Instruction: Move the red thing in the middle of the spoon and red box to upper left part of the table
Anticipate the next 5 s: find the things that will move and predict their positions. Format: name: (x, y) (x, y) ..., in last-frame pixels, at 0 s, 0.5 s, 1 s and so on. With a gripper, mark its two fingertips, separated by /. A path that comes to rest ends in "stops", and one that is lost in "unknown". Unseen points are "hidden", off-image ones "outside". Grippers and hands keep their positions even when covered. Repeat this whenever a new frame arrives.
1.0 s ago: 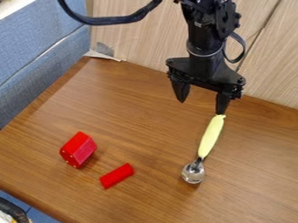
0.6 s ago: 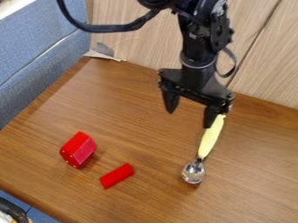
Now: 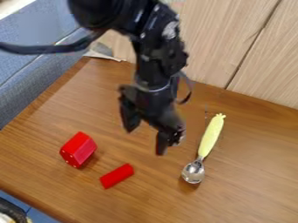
small red cylinder block: (117, 176) (117, 176) (117, 176) (117, 176) (120, 167) (129, 141) (142, 98) (142, 83) (137, 85) stops
black robot gripper: (129, 132)/(160, 155) (115, 152)/(138, 180) (106, 164)/(124, 186) (115, 170)/(125, 181) (118, 161)/(128, 172) (128, 135)/(137, 144) (141, 93)/(151, 100) (140, 79)/(150, 84) (131, 79)/(144, 86) (126, 76)/(146, 84) (124, 76)/(147, 85)

